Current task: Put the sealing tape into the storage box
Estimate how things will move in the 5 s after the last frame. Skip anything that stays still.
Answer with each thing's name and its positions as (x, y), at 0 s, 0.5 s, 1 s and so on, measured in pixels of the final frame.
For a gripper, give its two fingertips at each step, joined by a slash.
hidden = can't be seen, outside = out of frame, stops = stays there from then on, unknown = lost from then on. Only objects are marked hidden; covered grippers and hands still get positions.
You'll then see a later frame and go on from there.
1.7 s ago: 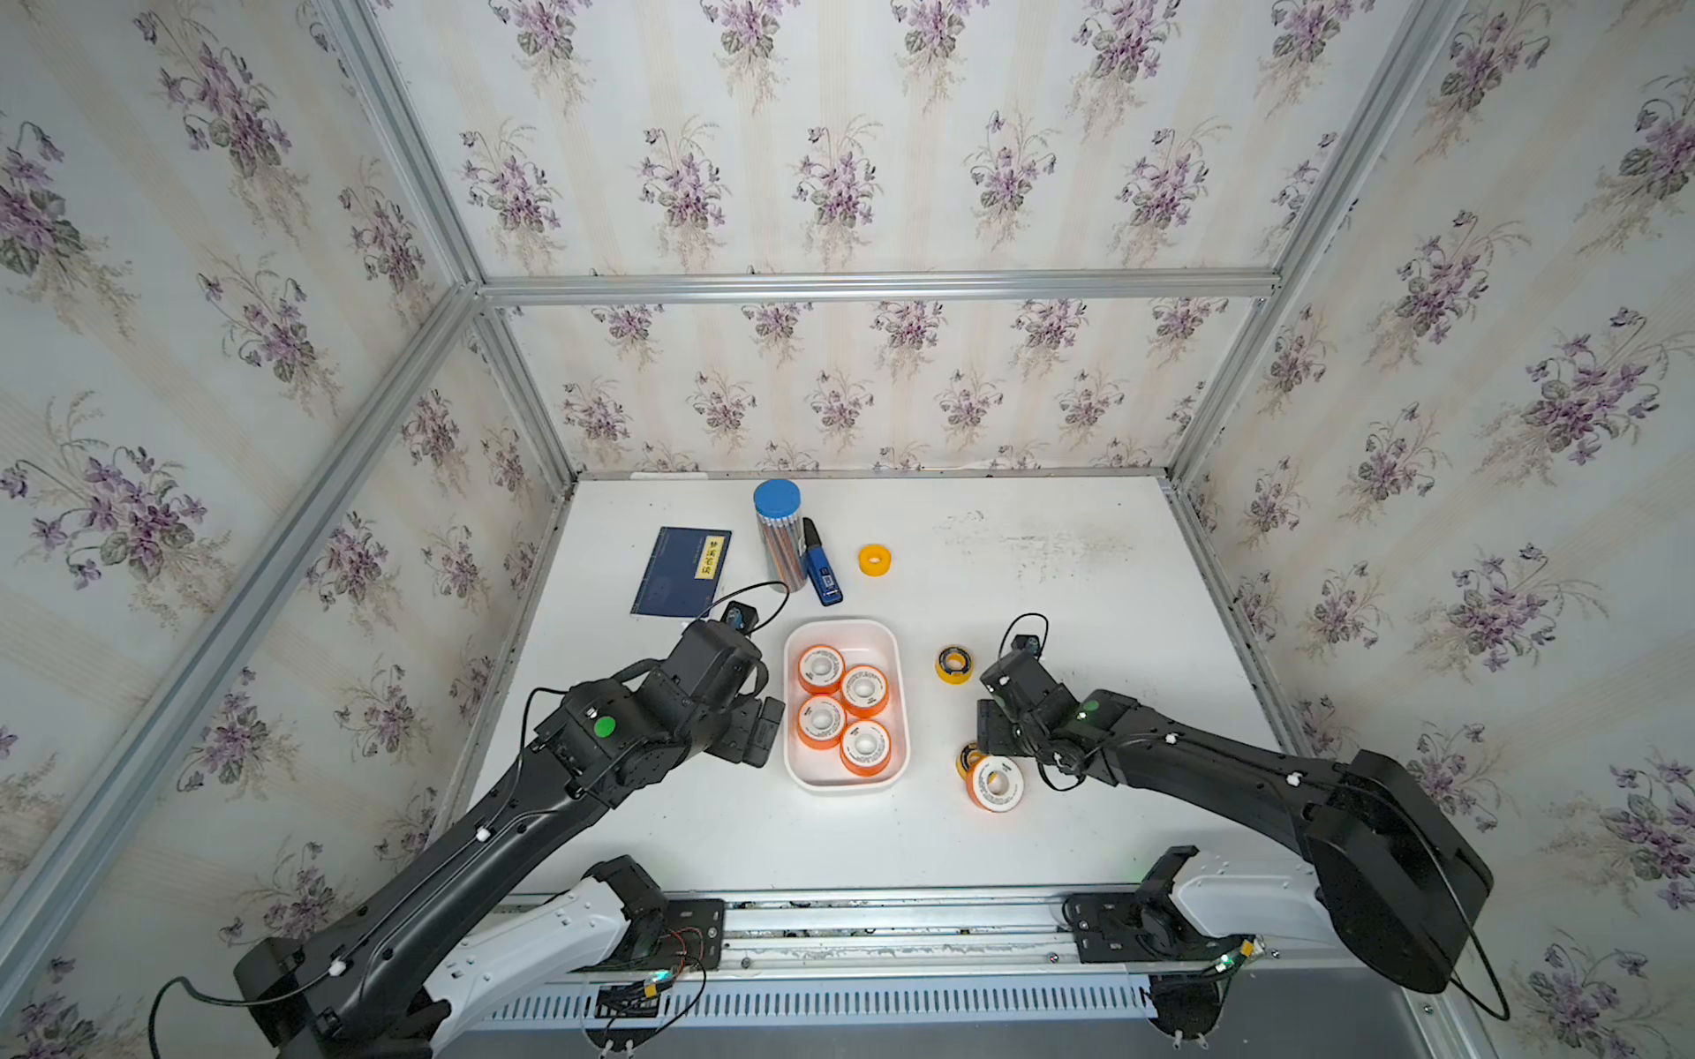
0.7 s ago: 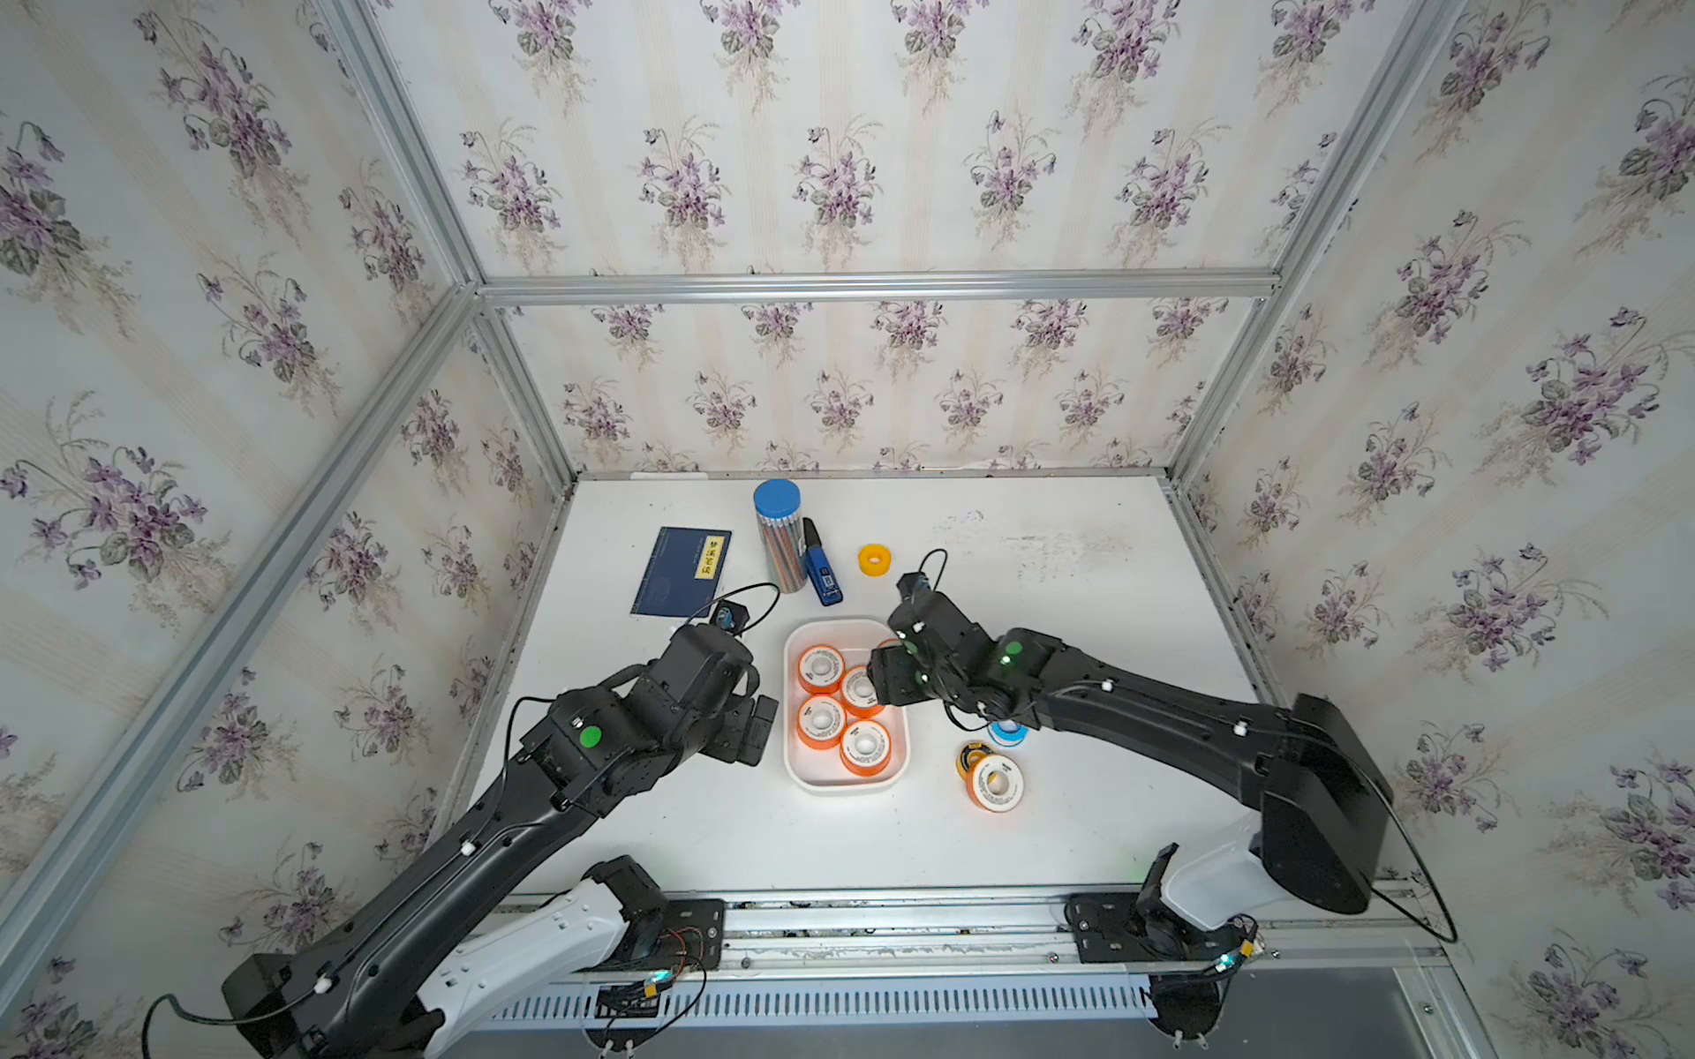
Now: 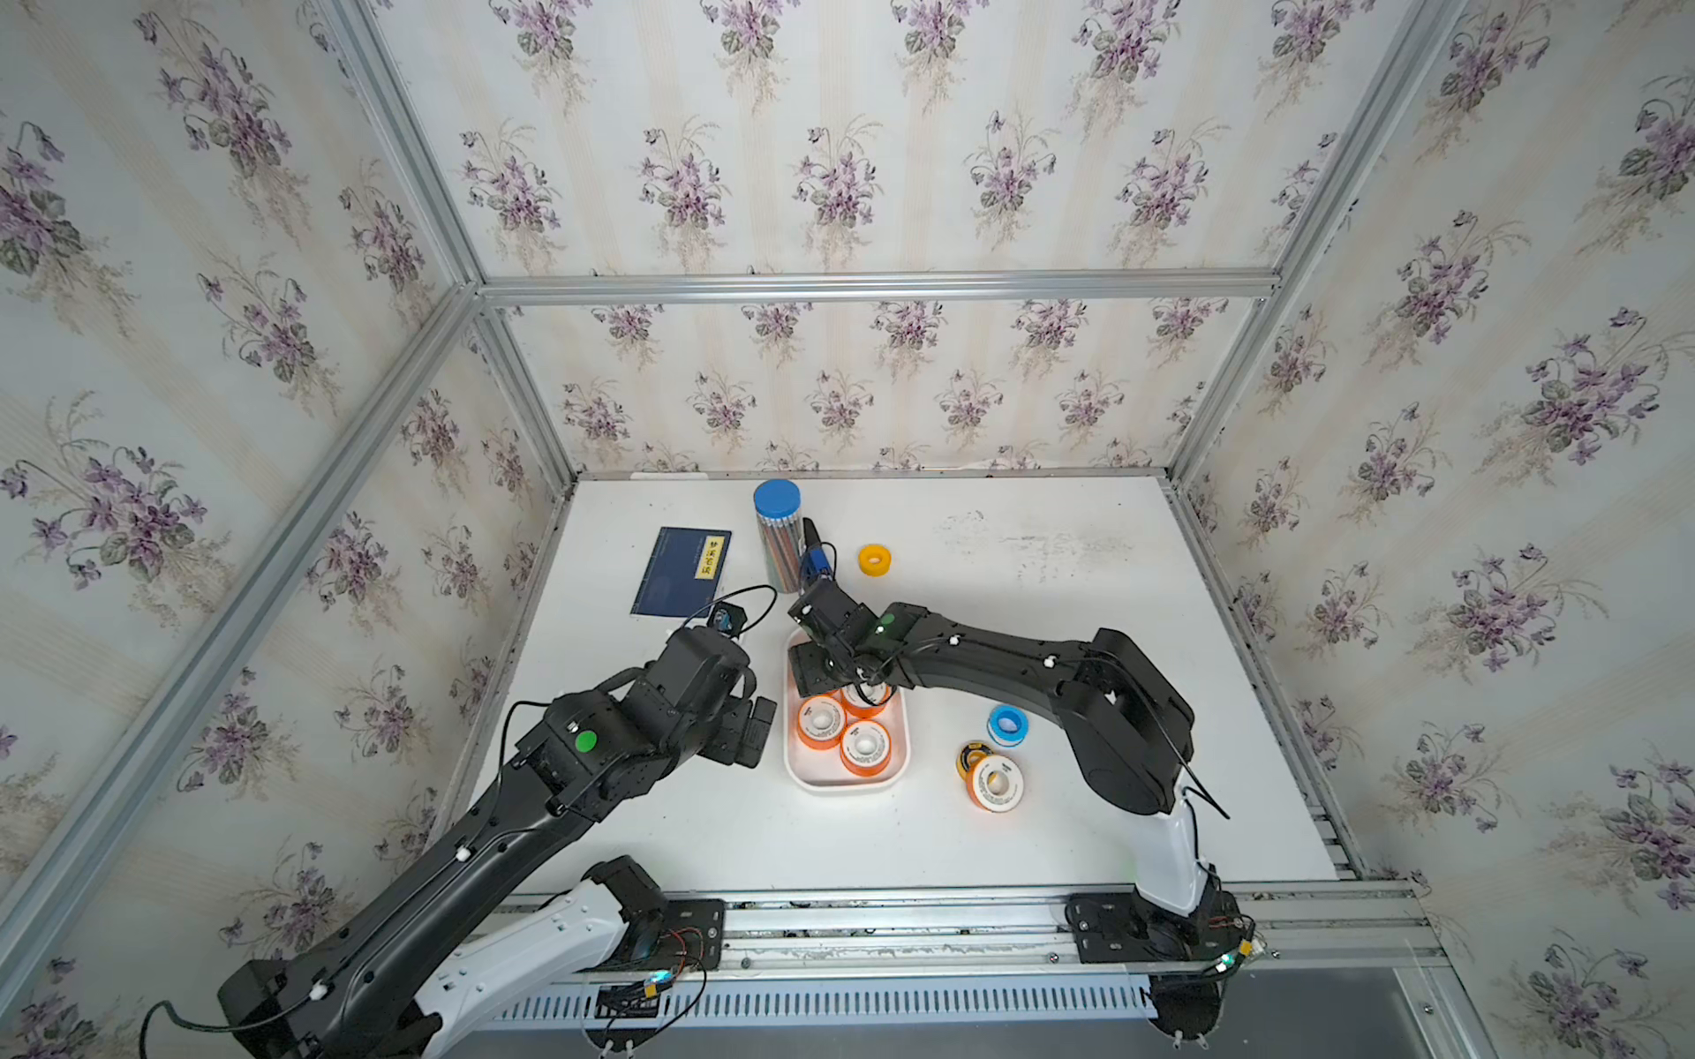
robot's left gripper: (690, 686)/(764, 711) (690, 686)/(765, 712) (691, 686)/(766, 712) (691, 686)/(766, 712) (702, 690)/(775, 718) (845, 698)/(903, 747) (965, 731)/(1016, 795) (970, 748)/(1017, 811) (970, 756)/(1013, 816) (974, 762)/(1008, 807) (976, 752)/(1009, 794)
robot's right gripper: (796, 671)/(840, 658) (796, 670)/(839, 656) (797, 666)/(840, 652) (803, 653)/(854, 637) (940, 638)/(992, 636) (1074, 674)/(1121, 700) stops

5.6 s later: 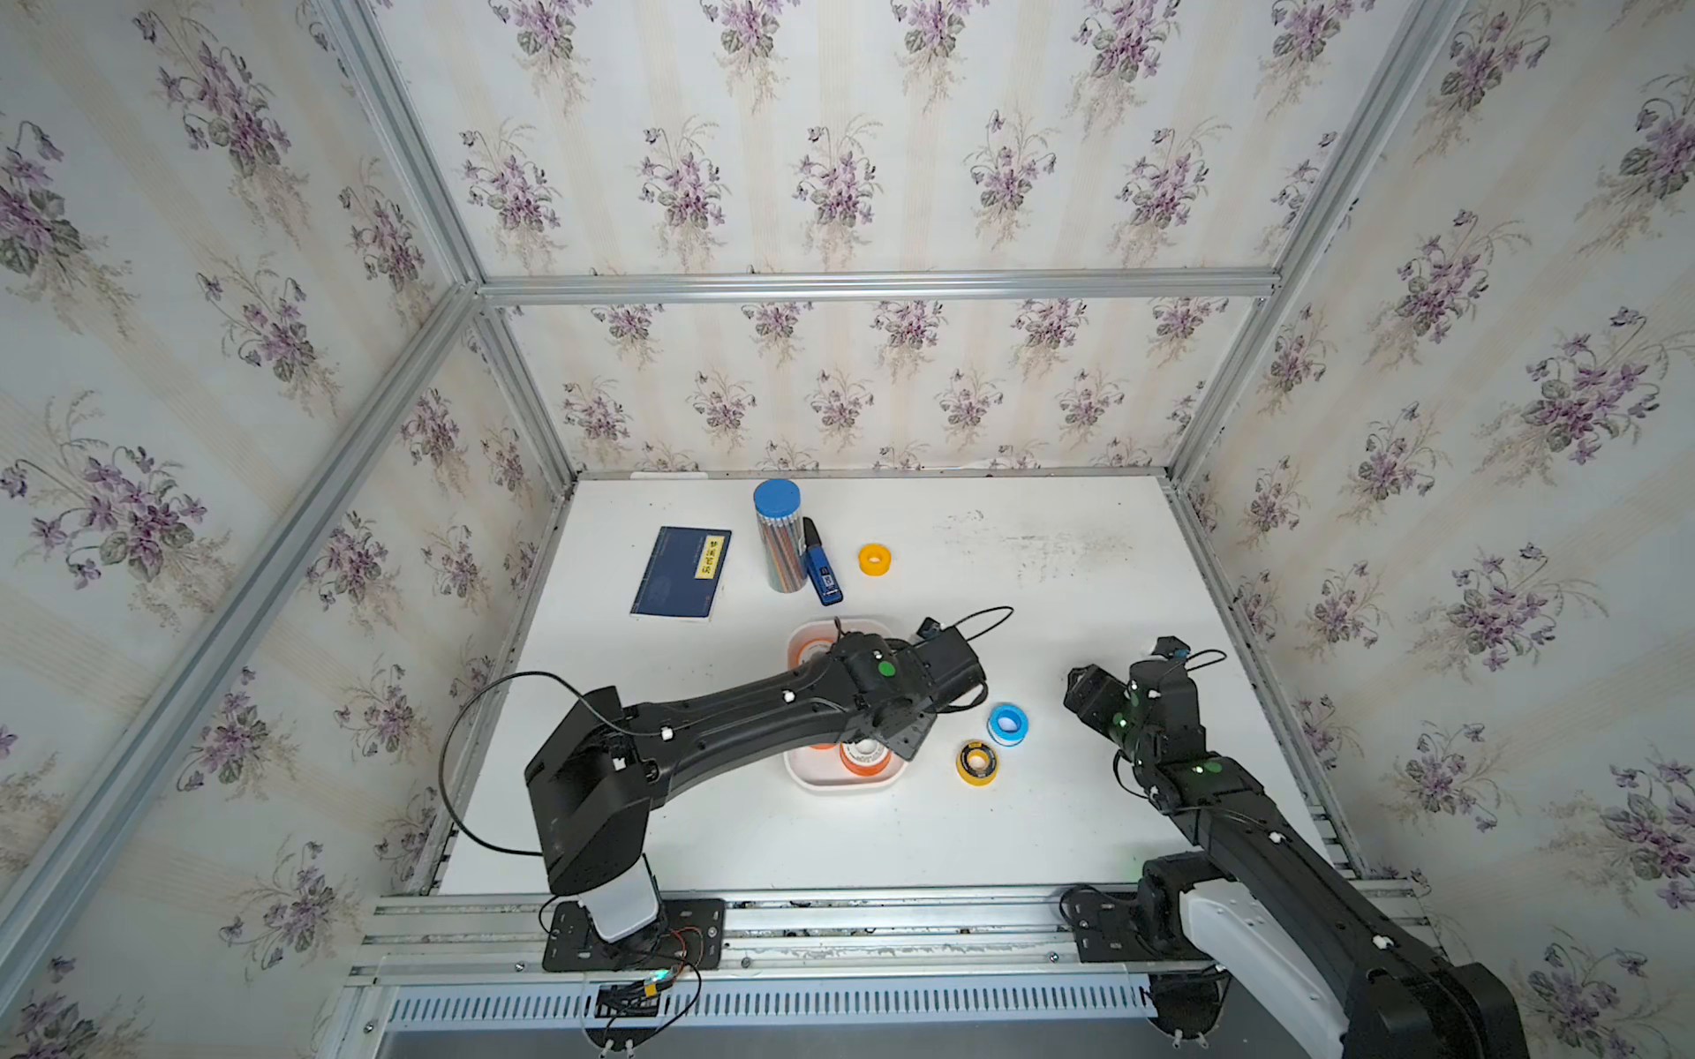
robot's left gripper: (863, 698)/(905, 726) (853, 694)/(899, 704) (843, 687)/(888, 691) (845, 682)/(892, 687) (841, 681)/(893, 687) (839, 688)/(893, 694) (844, 679)/(886, 685) stops

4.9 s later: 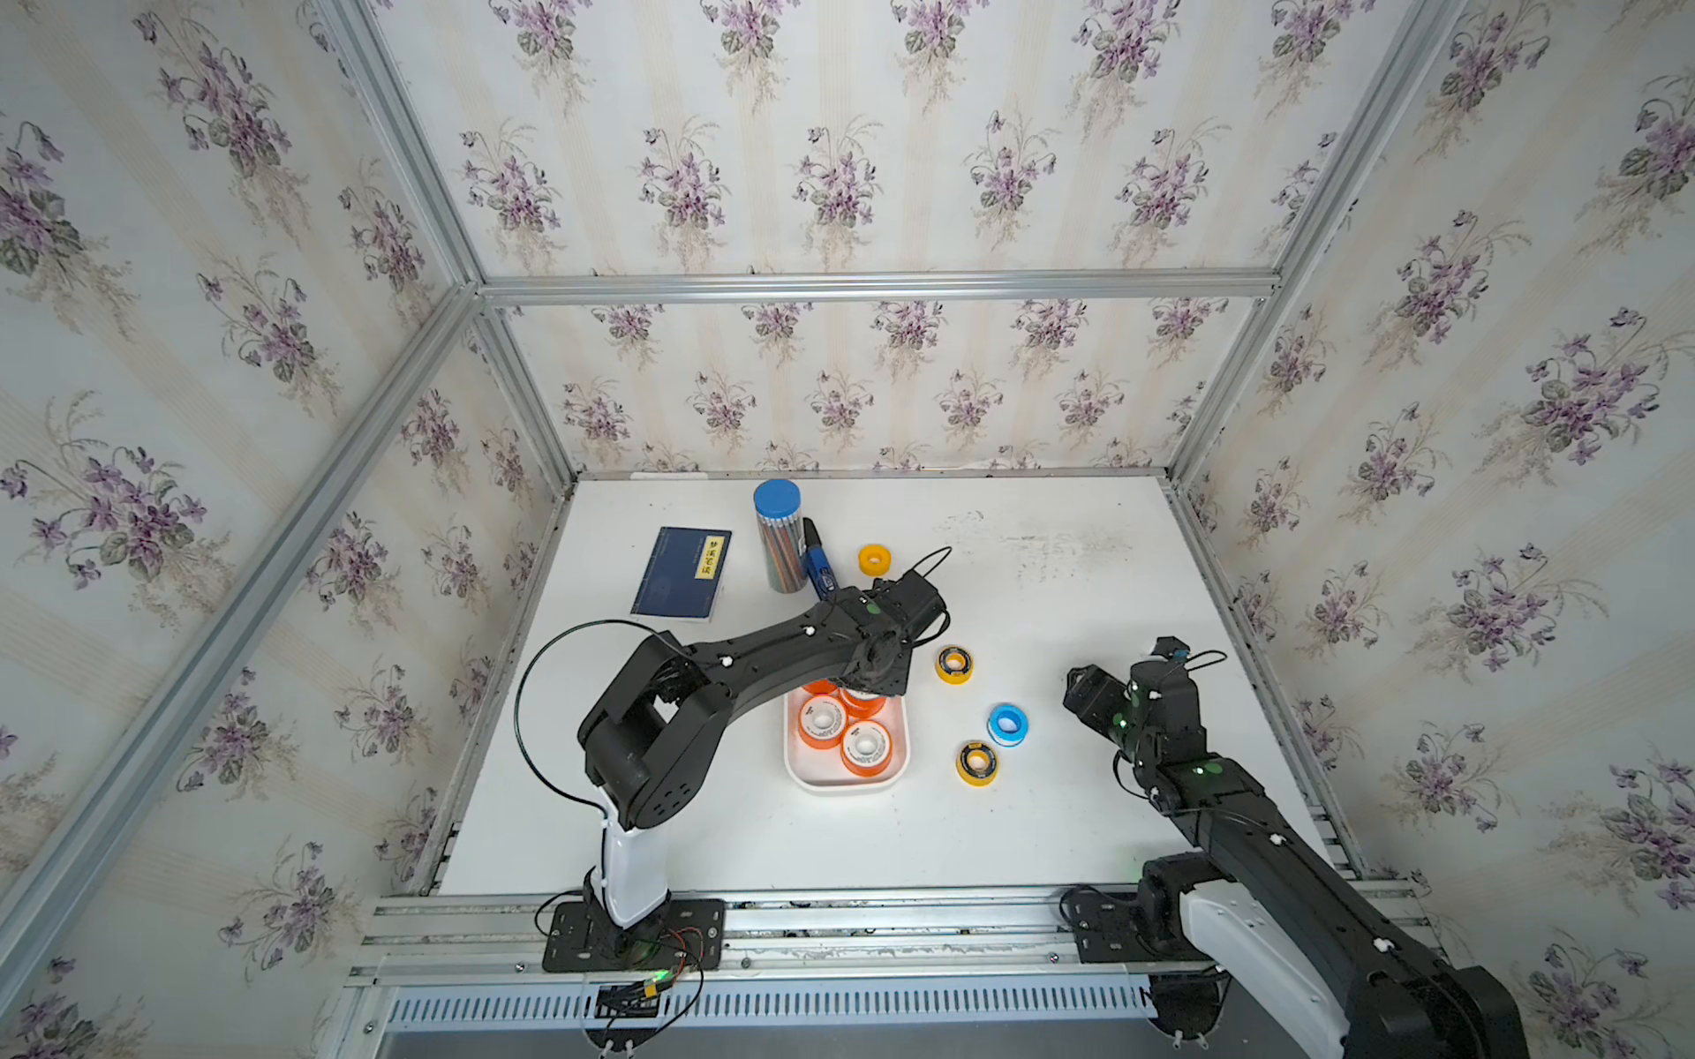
robot's left gripper: (856, 680)/(878, 685) (855, 675)/(880, 680) (850, 655)/(879, 662) (768, 664)/(818, 676) (700, 706)/(772, 723) (701, 703)/(774, 721) (701, 704)/(775, 722) (700, 704)/(773, 723) (698, 703)/(772, 722) stops
robot's right gripper: (1071, 673)/(1115, 701) (1071, 673)/(1115, 701) (1070, 674)/(1114, 702) (1003, 629)/(1051, 643) (903, 583)/(952, 580) (859, 574)/(906, 561) (856, 571)/(895, 559) (854, 563)/(881, 555) (867, 554)/(894, 546) (886, 564)/(915, 559) (851, 678)/(880, 665)

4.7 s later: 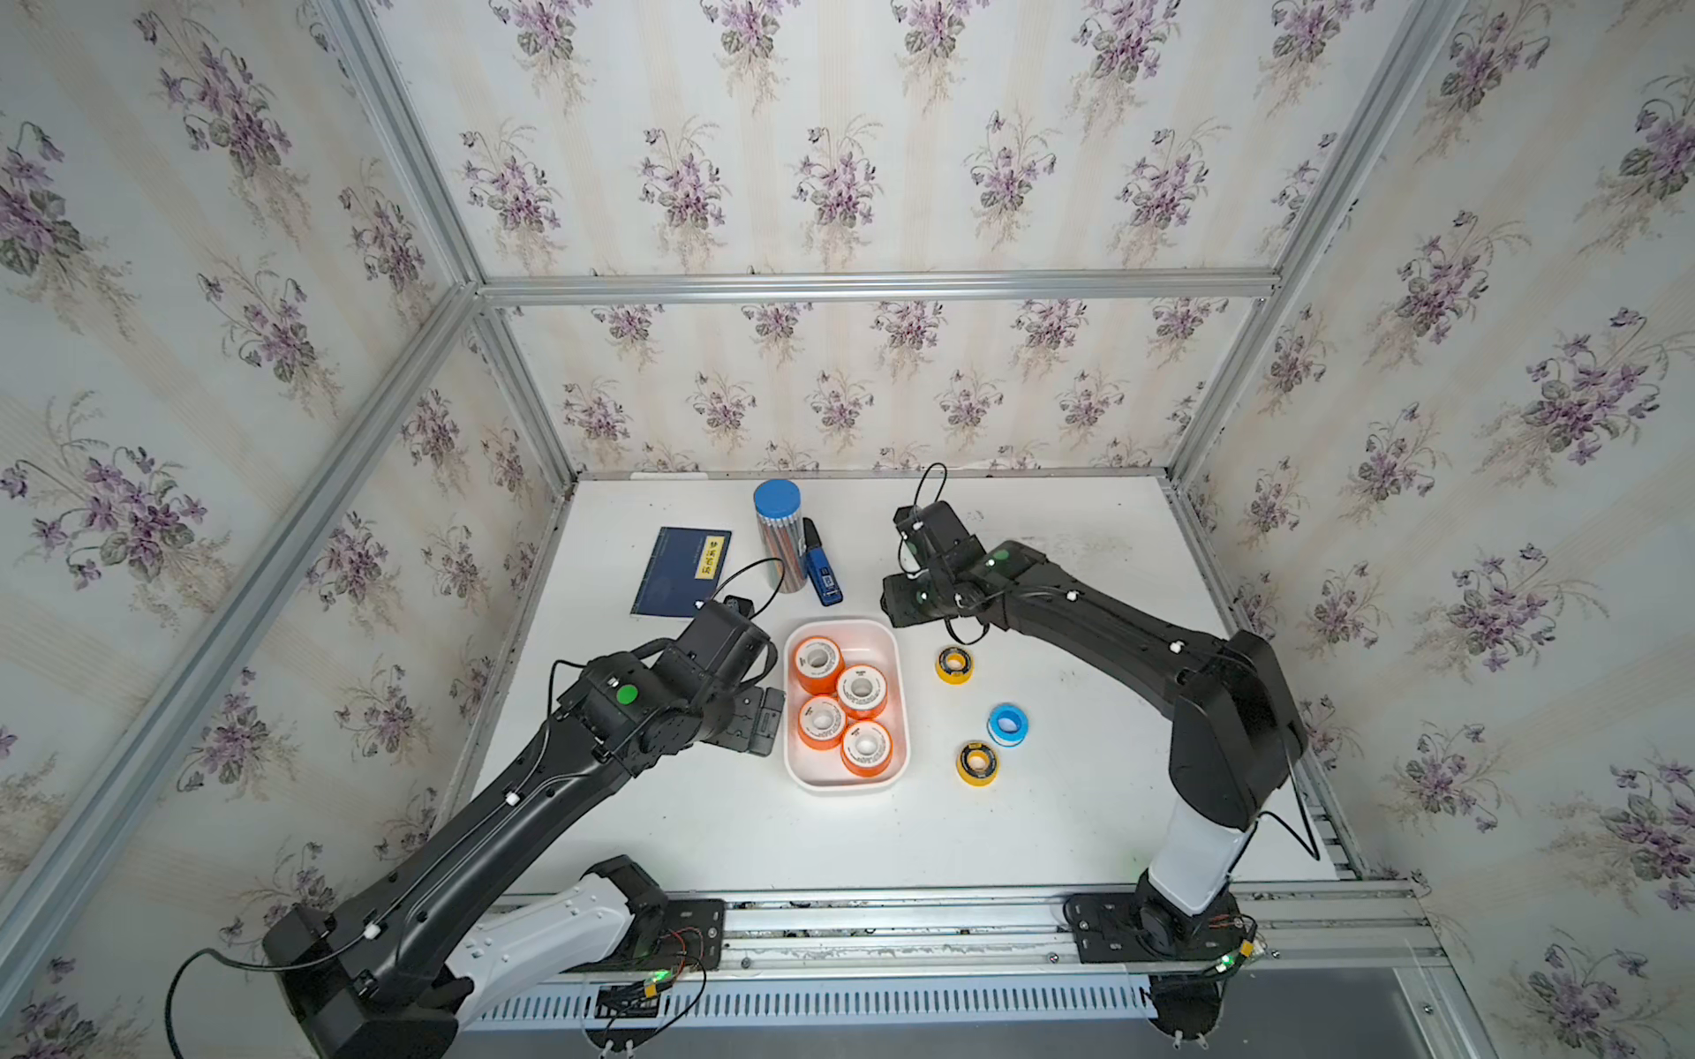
robot's left gripper: (696, 695)/(770, 715) (684, 699)/(760, 719) (684, 698)/(760, 719) (684, 699)/(759, 719) (684, 698)/(759, 719) (684, 698)/(759, 719) (684, 698)/(759, 719) (708, 701)/(771, 719) (793, 701)/(824, 709) (812, 714)/(837, 721) (813, 715)/(834, 722)
robot's right gripper: (882, 605)/(913, 598) (832, 712)/(860, 695) (803, 732)/(831, 713) (797, 730)/(832, 707) (797, 726)/(831, 702) (797, 730)/(831, 704) (802, 727)/(836, 701) (824, 704)/(862, 679) (947, 690)/(987, 679) (959, 702)/(998, 696) (959, 700)/(997, 696)

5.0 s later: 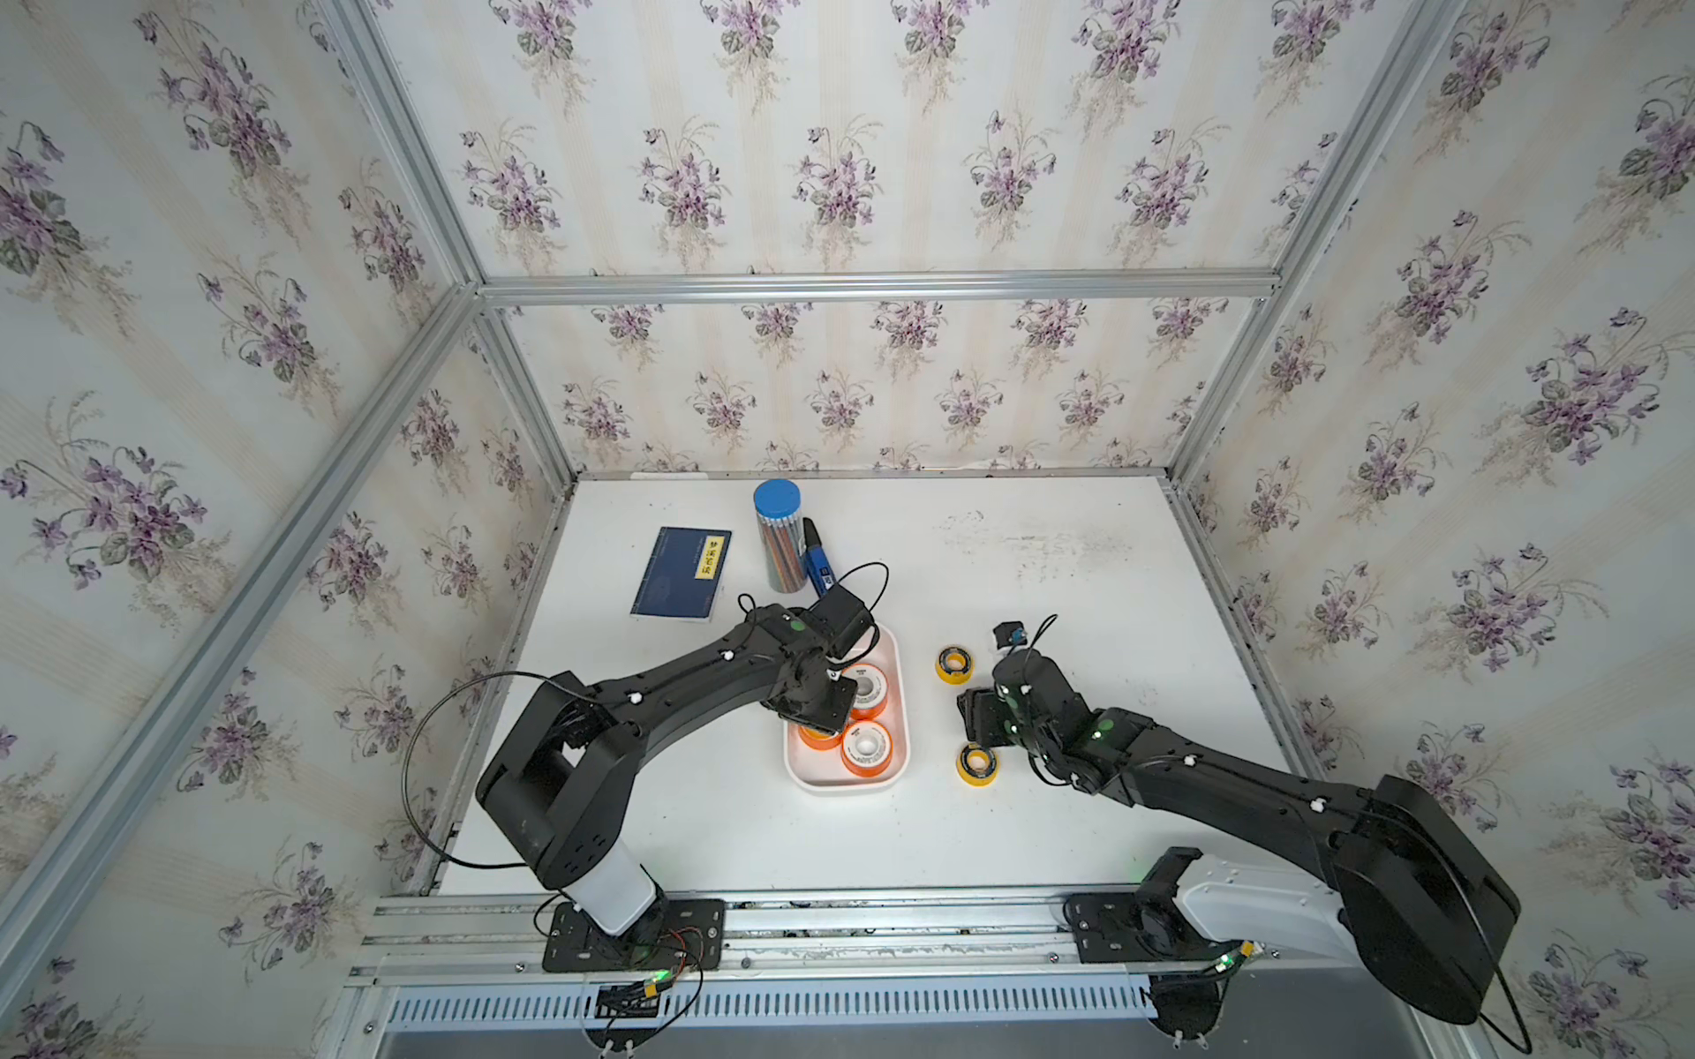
robot's left gripper: (814, 716)/(834, 722) (812, 716)/(831, 723) (813, 718)/(830, 723) (813, 720)/(828, 725) (809, 714)/(825, 719) (817, 688)/(836, 694) (893, 646)/(932, 663) (922, 639)/(975, 664) (925, 655)/(970, 678) (936, 660)/(967, 677) (943, 654)/(972, 670)
robot's right gripper: (959, 701)/(998, 697) (958, 701)/(996, 697) (958, 701)/(996, 697) (958, 701)/(996, 697) (958, 700)/(996, 696) (963, 697)/(1002, 694) (1014, 691)/(1056, 699) (1031, 695)/(1074, 707) stops

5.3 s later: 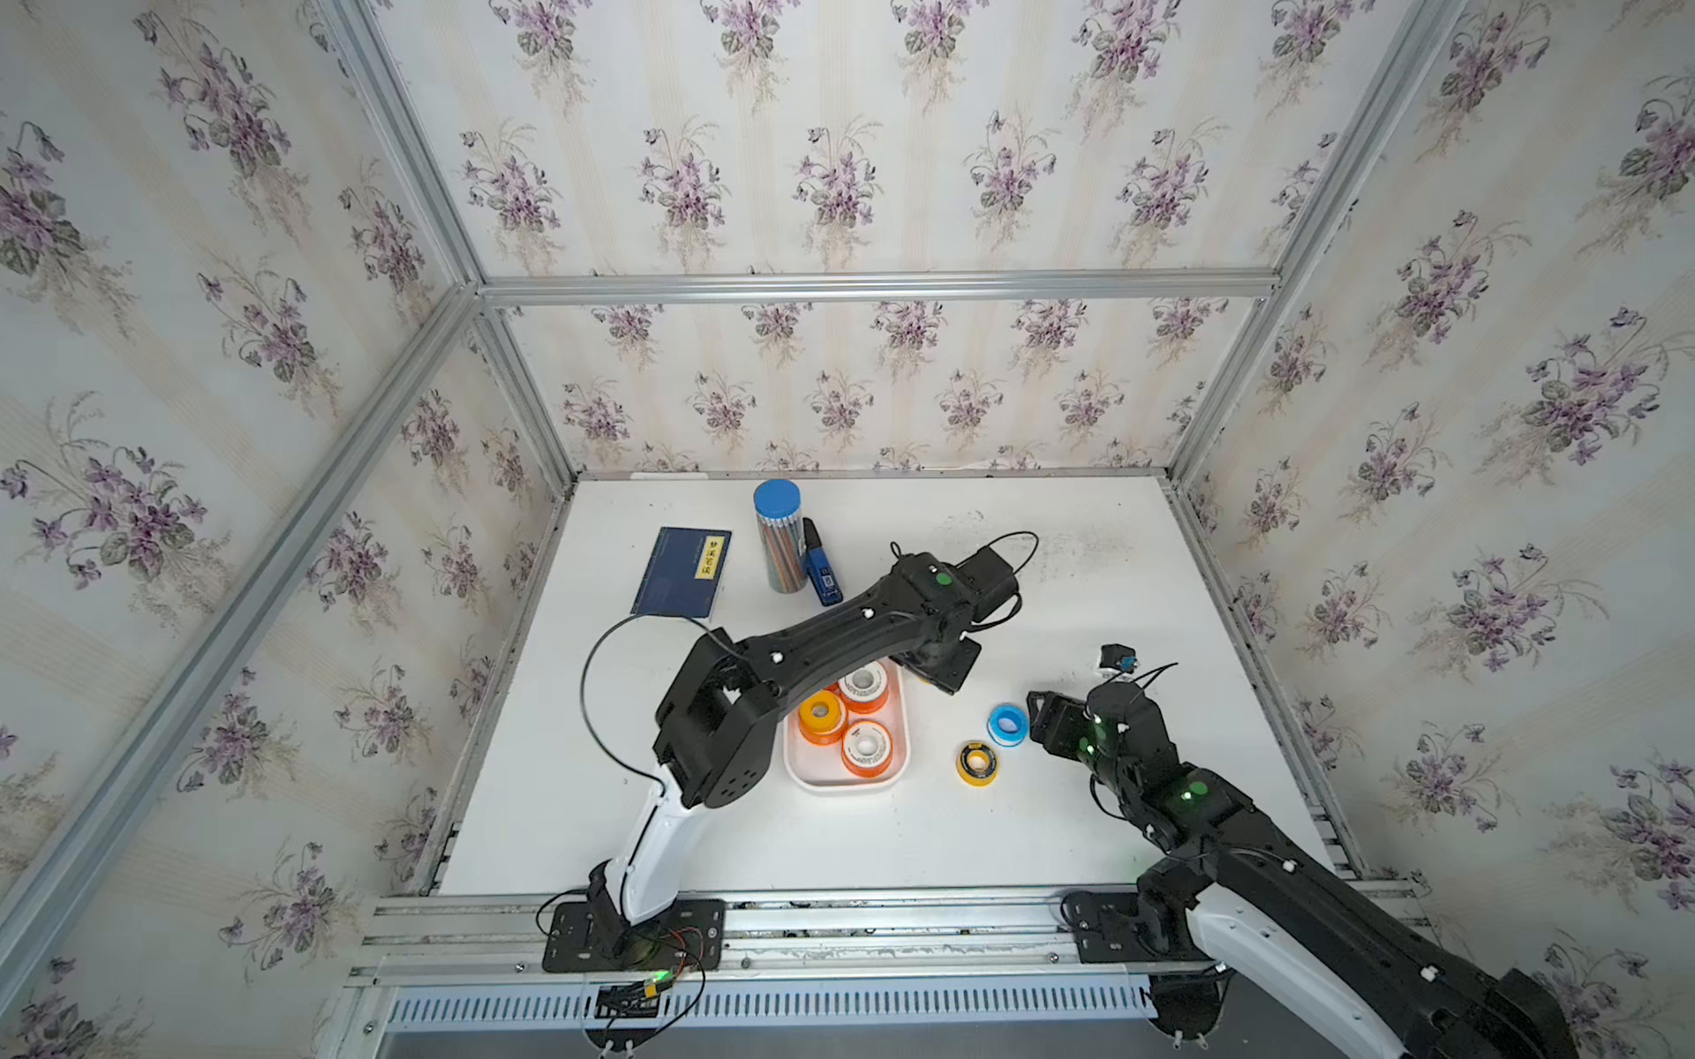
robot's left gripper: (917, 662)/(947, 679) (851, 723)/(882, 742) (852, 741)/(883, 760) (853, 732)/(882, 751) (845, 733)/(882, 755) (843, 733)/(885, 758) (831, 715)/(877, 740) (747, 715)/(801, 739) (711, 714)/(775, 739) stops
robot's right gripper: (1030, 696)/(1073, 708) (1029, 696)/(1073, 708) (1031, 695)/(1073, 707) (1030, 695)/(1072, 707) (1030, 696)/(1071, 707) (1030, 696)/(1071, 707) (1021, 695)/(1065, 706) (985, 719)/(1032, 726) (955, 770)/(1009, 769) (954, 771)/(1001, 768) (948, 761)/(983, 757)

